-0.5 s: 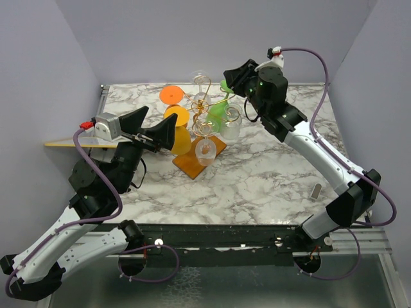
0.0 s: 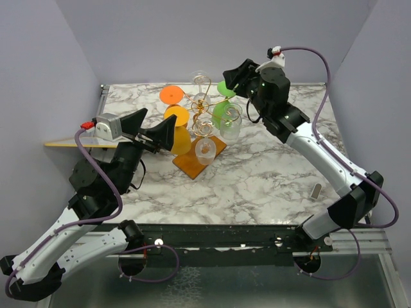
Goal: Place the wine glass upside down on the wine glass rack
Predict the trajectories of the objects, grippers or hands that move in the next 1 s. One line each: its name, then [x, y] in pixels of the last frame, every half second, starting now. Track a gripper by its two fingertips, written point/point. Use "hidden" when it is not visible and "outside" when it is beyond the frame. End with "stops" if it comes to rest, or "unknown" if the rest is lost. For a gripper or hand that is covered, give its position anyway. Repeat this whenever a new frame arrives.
robot's left gripper: [150, 109]/[177, 115] [139, 114]/[167, 119] [92, 131]/[122, 129]
robot's right gripper: [226, 72]/[238, 76] [254, 89]/[268, 90] [313, 121]/[331, 127]

